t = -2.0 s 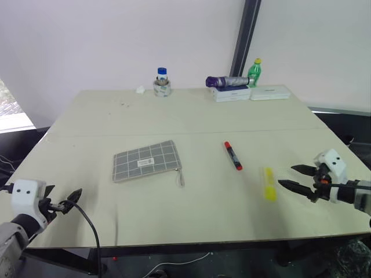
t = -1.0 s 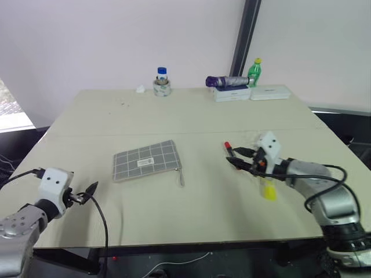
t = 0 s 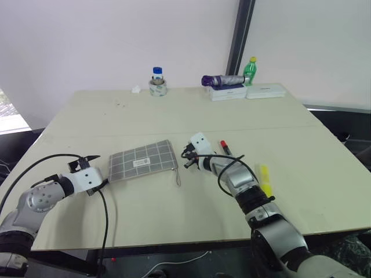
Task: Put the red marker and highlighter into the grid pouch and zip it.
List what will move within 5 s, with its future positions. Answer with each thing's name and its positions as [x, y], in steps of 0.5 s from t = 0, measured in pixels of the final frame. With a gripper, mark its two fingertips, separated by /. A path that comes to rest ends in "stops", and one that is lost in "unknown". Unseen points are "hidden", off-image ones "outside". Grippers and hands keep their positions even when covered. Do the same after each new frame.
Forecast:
gray grid pouch: [143, 161] [140, 161] [140, 161] [141, 161] [143, 163] [149, 162] [164, 154] [174, 154] [178, 152] [184, 150] [184, 144]
left gripper: [100, 156]/[110, 179] [104, 156]/[110, 181] [115, 162]/[118, 182] [127, 173]/[127, 182] [133, 176]/[133, 183] [137, 173]/[137, 177] [145, 160]/[151, 163] [155, 160]/[161, 162] [160, 160]/[166, 163] [168, 156]/[173, 158] [170, 151]/[174, 153]
right gripper: [185, 150]/[183, 155] [174, 154]/[173, 160] [173, 155]/[171, 161] [175, 157]/[174, 163] [178, 155]/[176, 161] [188, 147]/[185, 153] [207, 138]/[195, 148] [207, 141]/[196, 149] [198, 147]/[195, 150] [187, 158]/[183, 165] [194, 159]/[185, 175]

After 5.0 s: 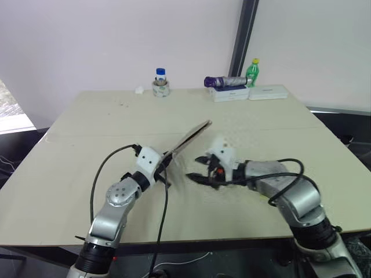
gray grid pouch: [184, 144] [191, 144] [191, 144] [194, 148] [196, 151] [201, 156] [206, 170] [209, 158] [209, 152] [209, 153] [212, 155]
red marker: hidden [230, 155] [233, 160] [233, 151] [234, 152] [232, 160] [220, 177] hidden hidden hidden hidden
yellow highlighter: hidden [265, 182] [265, 182] [268, 183] [267, 183] [267, 183] [267, 183] [270, 184] [272, 184] [273, 181] [249, 163]
left gripper: [170, 151]/[174, 153] [179, 155]/[182, 157] [176, 154]/[180, 157] [176, 156]/[180, 159] [179, 160]/[183, 162] [183, 164]/[186, 167] [191, 181]/[192, 186] [188, 166]/[192, 170] [189, 161]/[193, 163] stops
right gripper: [194, 159]/[185, 175] [231, 154]/[226, 162] [241, 161]/[238, 167] [244, 152]/[242, 159] [243, 152]/[241, 159] [240, 159]/[238, 166] [223, 173]/[223, 180] [261, 152]/[252, 170] [274, 171]/[265, 184] [273, 176]/[268, 184] [253, 161]/[249, 170]

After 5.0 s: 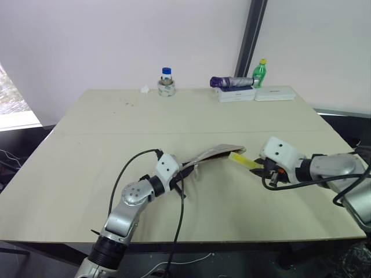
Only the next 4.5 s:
gray grid pouch: [212, 155] [213, 164] [213, 172] [213, 168] [214, 146] [218, 145] [211, 151] [206, 155] [202, 169] [201, 177]
yellow highlighter: [249, 163] [240, 173] [231, 182] [223, 174] hidden hidden hidden hidden hidden hidden
left gripper: [191, 162]/[195, 166] [197, 172]/[199, 176] [203, 182]/[203, 187] [202, 181]/[203, 186] [200, 150]/[203, 153] [203, 148]/[207, 152] [194, 151]/[197, 154] [187, 154]/[189, 156] [168, 164]/[178, 176] [151, 170]/[163, 185]
right gripper: [253, 161]/[249, 170] [244, 169]/[242, 180] [235, 177]/[235, 189] [234, 163]/[230, 188] [234, 147]/[224, 172] [214, 149]/[203, 160] [239, 141]/[234, 147] [261, 137]/[260, 138] [261, 150]/[251, 165] [263, 155]/[249, 175]

